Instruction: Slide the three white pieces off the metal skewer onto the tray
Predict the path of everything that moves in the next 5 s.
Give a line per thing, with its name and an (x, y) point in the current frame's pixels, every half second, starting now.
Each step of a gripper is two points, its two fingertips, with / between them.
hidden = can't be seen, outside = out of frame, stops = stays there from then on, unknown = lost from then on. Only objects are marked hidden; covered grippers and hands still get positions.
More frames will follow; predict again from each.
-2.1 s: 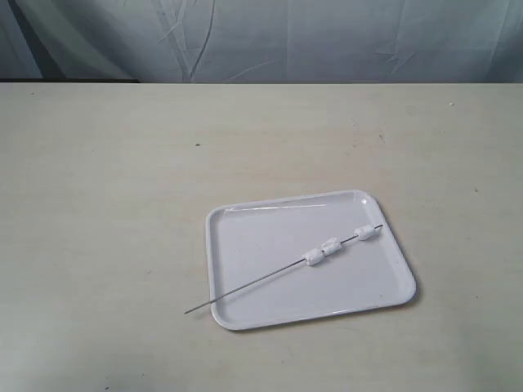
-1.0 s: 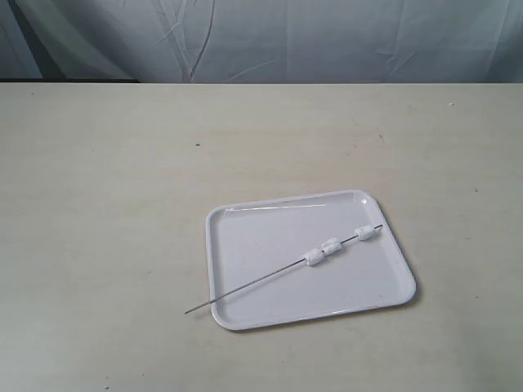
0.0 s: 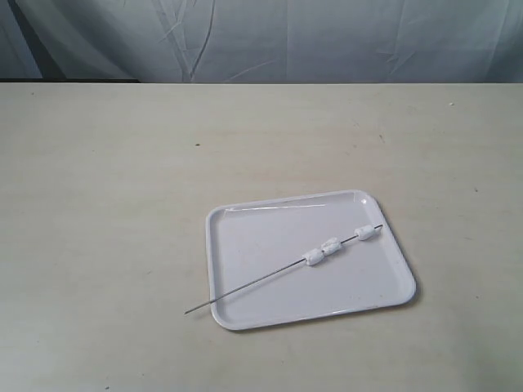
metal skewer: (284, 269) (284, 269) (284, 269) (284, 269) (281, 266) (274, 262) (272, 232) (251, 201) (216, 205) (199, 263) (195, 271)
small white piece: (365, 233) (365, 233) (365, 233) (365, 233) (363, 234) (358, 231) (360, 190) (334, 131) (284, 100) (254, 154) (250, 163)
small white piece: (331, 246) (331, 246) (331, 246) (331, 246) (329, 246) (325, 243) (329, 204) (304, 156) (257, 141) (234, 193) (229, 202)
small white piece: (314, 256) (314, 256) (314, 256) (314, 256) (311, 255) (304, 252) (303, 217) (280, 174) (243, 162) (223, 214) (219, 224)
robot's left gripper: outside (77, 177)/(77, 177) (162, 254)/(162, 254) (199, 276)/(208, 301) (221, 263)/(230, 289) (233, 286)/(234, 289) (237, 291)/(238, 292) (234, 182)/(235, 184) (197, 247)/(198, 247) (192, 293)/(194, 293) (185, 298)/(186, 298)

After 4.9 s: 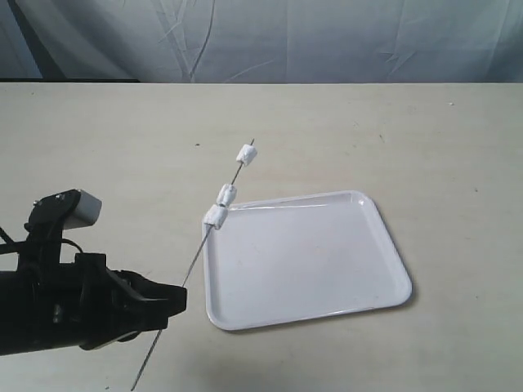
white tray: (305, 259) (305, 259) (305, 259) (305, 259) (241, 254) stops
metal skewer: (193, 265) (206, 296) (210, 287) (218, 280) (229, 283) (207, 295) (193, 292) (180, 289) (160, 286) (166, 316) (168, 328)
small white piece: (247, 154) (263, 195) (267, 188) (278, 180) (290, 185) (261, 197) (245, 195) (229, 193) (203, 187) (215, 217) (220, 229)
small white piece: (226, 194) (241, 233) (246, 225) (256, 218) (267, 222) (242, 231) (226, 231) (210, 231) (184, 234) (196, 257) (200, 266)
small white piece: (216, 216) (230, 252) (235, 244) (244, 238) (254, 242) (231, 249) (215, 251) (198, 253) (172, 259) (183, 282) (187, 292)
robot's left gripper: (185, 298)/(186, 298) (195, 331)/(197, 331) (200, 315)/(201, 315) (206, 316)/(207, 317) (214, 322)/(215, 323) (200, 322)/(201, 322) (207, 329)/(208, 329) (164, 367)/(165, 367) (141, 354)/(143, 354) (144, 387)/(145, 388) (145, 390)/(147, 390)
robot's right gripper: outside outside (349, 186)/(349, 186) (441, 183)/(441, 183) (344, 263)/(344, 263) (348, 213)/(348, 213) (296, 203)/(296, 203) (261, 193)/(281, 210) (223, 193)/(244, 209) (206, 221)/(229, 235) (202, 230)/(220, 242)

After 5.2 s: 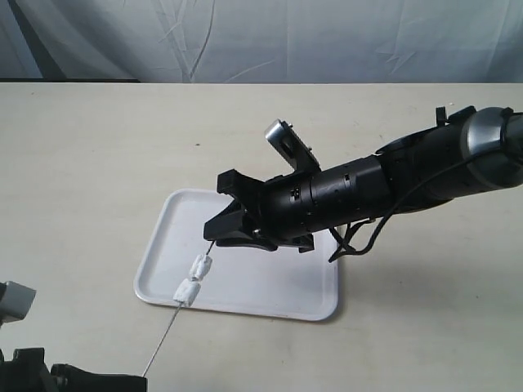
metal skewer: (168, 328) (173, 337) (151, 328) (141, 321) (145, 318) (152, 315) (155, 316) (157, 319) (161, 331) (164, 347) (152, 338)
small white piece: (220, 229) (221, 232) (235, 218) (203, 276) (194, 292) stops
small white piece: (200, 266) (203, 274) (176, 273) (163, 266) hidden hidden hidden hidden hidden hidden hidden
small white piece: (187, 292) (191, 300) (164, 295) (153, 289) (158, 284) (167, 279) (170, 279) (171, 282) (175, 294) (178, 312) (167, 303)
robot's left gripper: (145, 390)/(147, 390) outside outside (127, 387)/(128, 387) (136, 372)/(137, 372) (138, 375)/(139, 375) (141, 377)/(142, 377) (140, 377)/(141, 377) (145, 387)/(146, 387) outside outside
robot's right gripper: (204, 233)/(215, 240) (208, 233)/(218, 239) (221, 199)/(231, 201) (204, 234)/(230, 241) (178, 238)/(205, 250) (160, 258)/(189, 267) (168, 258)/(184, 263) (168, 258)/(184, 263) (182, 243)/(198, 247) (209, 226)/(224, 228) (222, 218)/(238, 217)

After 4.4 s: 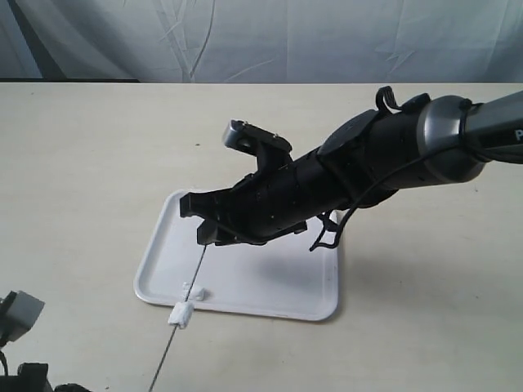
metal skewer: (167, 349) (154, 340) (141, 331) (141, 308) (144, 290) (149, 286) (154, 294) (170, 319) (176, 331) (169, 328) (168, 314)
small white piece: hidden hidden (211, 243) hidden hidden hidden hidden hidden hidden (211, 243) (221, 237)
small white piece: (181, 314) (169, 305) (158, 295) (155, 273) (157, 254) hidden hidden hidden hidden hidden (157, 250)
robot's left gripper: outside outside outside (132, 366)/(133, 366) (129, 331)/(130, 330) (141, 333)/(142, 333) (144, 337)/(146, 337) (162, 380)/(163, 380) outside outside outside
robot's right gripper: (200, 234)/(216, 236) (223, 215)/(239, 215) (208, 226)/(238, 227) (171, 257)/(203, 262) (152, 226)/(181, 245) (142, 249)/(172, 267) (151, 263)/(164, 269) (164, 253)/(177, 259) (188, 240)/(200, 245) (184, 238)/(215, 245) (185, 220)/(220, 226)

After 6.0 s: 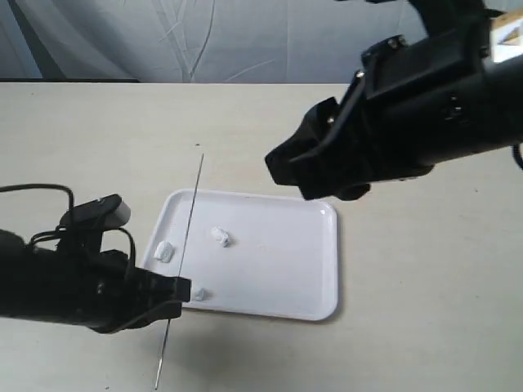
metal skewer: (180, 271) (188, 278) (193, 282) stops
robot's left gripper: (179, 308)/(181, 308) (184, 307)/(203, 305) (183, 240)/(183, 240) outside outside outside outside outside outside outside outside
robot's right gripper: (269, 171)/(312, 145) (481, 269)/(501, 205) outside outside outside outside outside outside outside outside outside

